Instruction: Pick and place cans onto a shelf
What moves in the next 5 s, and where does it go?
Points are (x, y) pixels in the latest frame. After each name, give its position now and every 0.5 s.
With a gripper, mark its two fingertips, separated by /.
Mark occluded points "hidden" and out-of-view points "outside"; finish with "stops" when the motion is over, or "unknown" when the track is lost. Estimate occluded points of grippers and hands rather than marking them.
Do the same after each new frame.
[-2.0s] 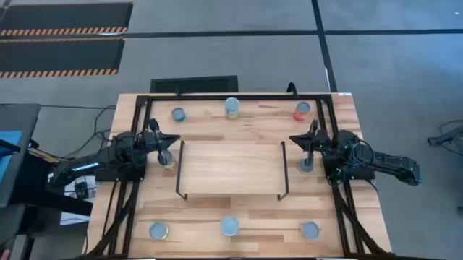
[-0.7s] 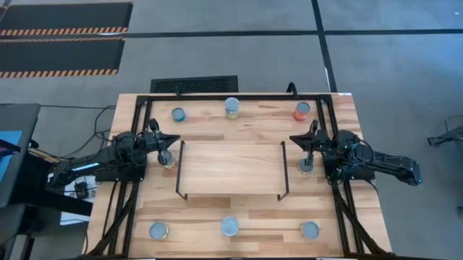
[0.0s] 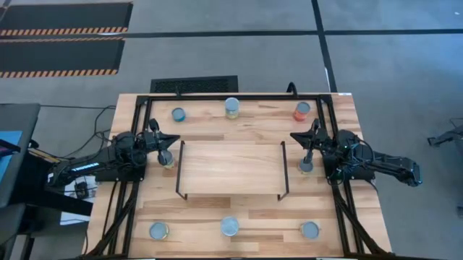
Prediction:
robot's right gripper: (290, 134)/(291, 133) (292, 130)/(293, 129) (298, 123)/(298, 123) (280, 117)/(280, 117) (252, 111)/(252, 111) (238, 105)/(238, 104) (231, 109)/(231, 103) (235, 109)/(234, 102) stops

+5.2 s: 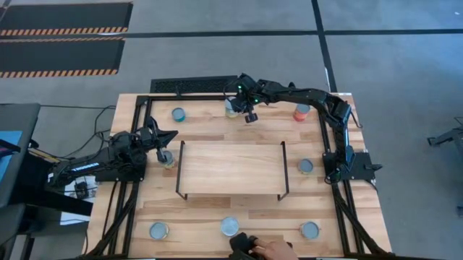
large yellow can: (231, 108) (231, 108) (231, 107) (229, 105) (231, 101) (240, 119) (259, 138) (269, 143) (270, 145) stops
robot's right gripper: (236, 107)/(235, 103) (236, 108)/(235, 103) (236, 108)/(235, 103) (233, 108)/(232, 108) (233, 103)/(233, 103) (245, 121)/(245, 121) (264, 145)/(264, 145) (269, 148)/(269, 148) (273, 152)/(273, 152) (270, 155)/(270, 149) (267, 154)/(268, 145)

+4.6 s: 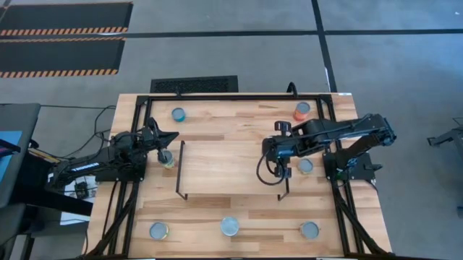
robot's left gripper: (179, 134)/(179, 134) (179, 134)/(179, 134) (180, 135)/(180, 135) (177, 134)/(177, 134) (173, 138)/(173, 138) (159, 140)/(159, 140) (163, 159)/(163, 159) (165, 166)/(165, 169) (167, 159)/(167, 167) (166, 161)/(166, 165) (158, 146)/(158, 146)
robot's right gripper: (270, 156)/(270, 149) (267, 153)/(267, 145) (268, 140)/(268, 140) (279, 123)/(279, 122) (285, 125)/(285, 124) (286, 127)/(286, 127) stops

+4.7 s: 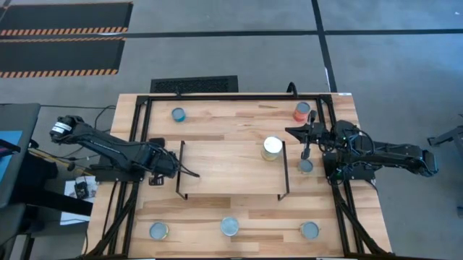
small yellow can: hidden hidden hidden (238, 142) (248, 151) stops
robot's left gripper: (163, 162)/(163, 162) (161, 133)/(161, 133) (201, 132)/(201, 132) (231, 145)/(231, 145) (240, 151)/(240, 151) (241, 153)/(241, 153) (245, 151)/(243, 154) (247, 150)/(245, 153) (236, 152)/(234, 156) (206, 155)/(206, 156) (183, 152)/(183, 152)
robot's right gripper: (285, 128)/(285, 128) (285, 128)/(285, 128) (285, 129)/(285, 128) (285, 129)/(285, 129) (285, 130)/(285, 129) (285, 130)/(285, 129) (285, 130)/(285, 129) (285, 130)/(285, 129) (285, 131)/(285, 130) (284, 134)/(284, 134) (286, 142)/(286, 142)

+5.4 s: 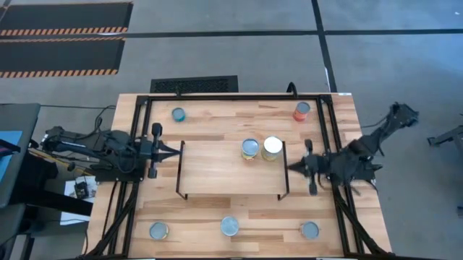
red and white can: (309, 230) (309, 230) hidden hidden hidden hidden hidden (225, 178) (221, 157) hidden hidden
robot's right gripper: (285, 169)/(285, 169) (291, 212)/(291, 211) (302, 241)/(305, 235) (302, 237)/(307, 229) (303, 233)/(306, 228) (291, 246)/(291, 245) (246, 221)/(246, 220) (229, 176)/(228, 176) (228, 162)/(228, 162) (231, 169)/(231, 169) (239, 174)/(239, 173)

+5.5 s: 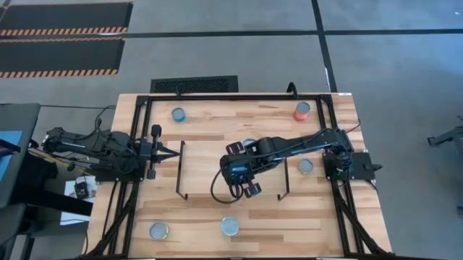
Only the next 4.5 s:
red and white can: hidden hidden (233, 170) (233, 170) (232, 167) (230, 159) (227, 152) stops
robot's left gripper: (179, 154)/(179, 154) (193, 160)/(193, 160) (207, 169)/(207, 169) (225, 180)/(224, 183) (232, 172)/(231, 178) (231, 172)/(231, 173) (231, 157)/(231, 157) (228, 153)/(228, 153) stops
robot's right gripper: (235, 178)/(232, 172) (249, 173)/(249, 172) (274, 174)/(274, 174) (288, 169)/(288, 169) stops

